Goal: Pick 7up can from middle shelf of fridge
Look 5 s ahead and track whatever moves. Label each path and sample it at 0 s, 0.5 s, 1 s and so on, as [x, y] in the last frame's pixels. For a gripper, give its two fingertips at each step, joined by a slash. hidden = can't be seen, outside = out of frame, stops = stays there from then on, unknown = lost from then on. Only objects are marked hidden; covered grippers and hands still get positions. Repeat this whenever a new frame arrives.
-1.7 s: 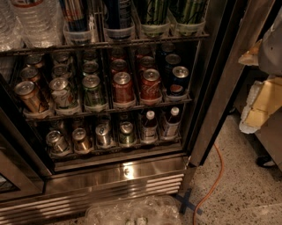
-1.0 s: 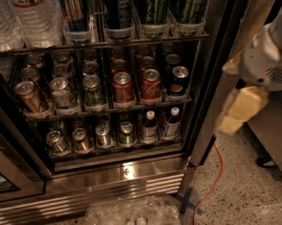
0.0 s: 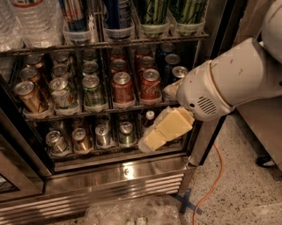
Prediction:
robot gripper with yellow fingers: [142, 149]/[164, 90] [114, 156]/[146, 96] [86, 163]/[128, 102] [55, 170]/[107, 106] [23, 178]/[87, 109] [3, 181]/[73, 114] [4, 175]/[76, 120] [3, 169]/[72, 125] [2, 162]/[58, 127] [0, 154]/[44, 129] [0, 149]/[45, 131]

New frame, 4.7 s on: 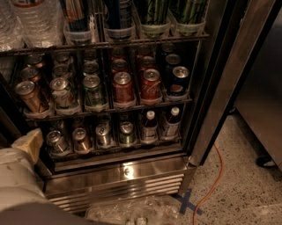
robot gripper with yellow fingers: [0, 152]/[39, 130] [0, 148]/[47, 132] [0, 145]/[56, 134] [0, 143]/[60, 136] [0, 145]/[58, 139] [10, 139]/[70, 137] [19, 133]/[83, 135] [25, 126]/[88, 127] [27, 123]/[89, 123] [31, 120]/[87, 119] [39, 112]/[82, 111]

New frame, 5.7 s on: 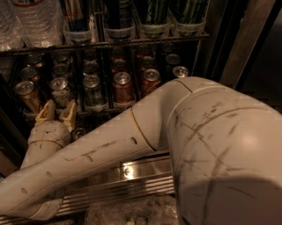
white and green 7up can: [63, 94] [63, 94] [65, 93] [67, 92] [68, 91] [68, 89] [67, 88] [67, 88] [65, 85] [62, 83] [55, 80]
robot gripper with yellow fingers: [51, 101]/[74, 101] [51, 95]/[76, 95] [52, 91]/[80, 91] [53, 88]/[83, 88] [53, 84]/[83, 85] [54, 81]/[82, 82] [53, 80]/[81, 81] [52, 80]/[80, 81] [51, 78]/[79, 79] [46, 76]/[77, 77] [36, 74]/[70, 73]

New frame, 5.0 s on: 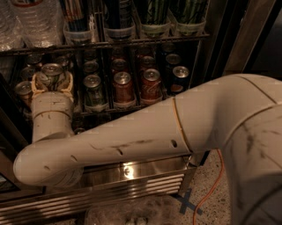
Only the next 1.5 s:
white and green 7up can: [55, 80] [48, 94] [48, 103] [48, 108]
second white and green 7up can: [64, 77] [64, 90] [63, 94] [63, 94]
robot gripper with yellow fingers: [36, 74]/[70, 73] [26, 91]/[64, 87] [23, 101]/[64, 95] [22, 107]/[65, 98]

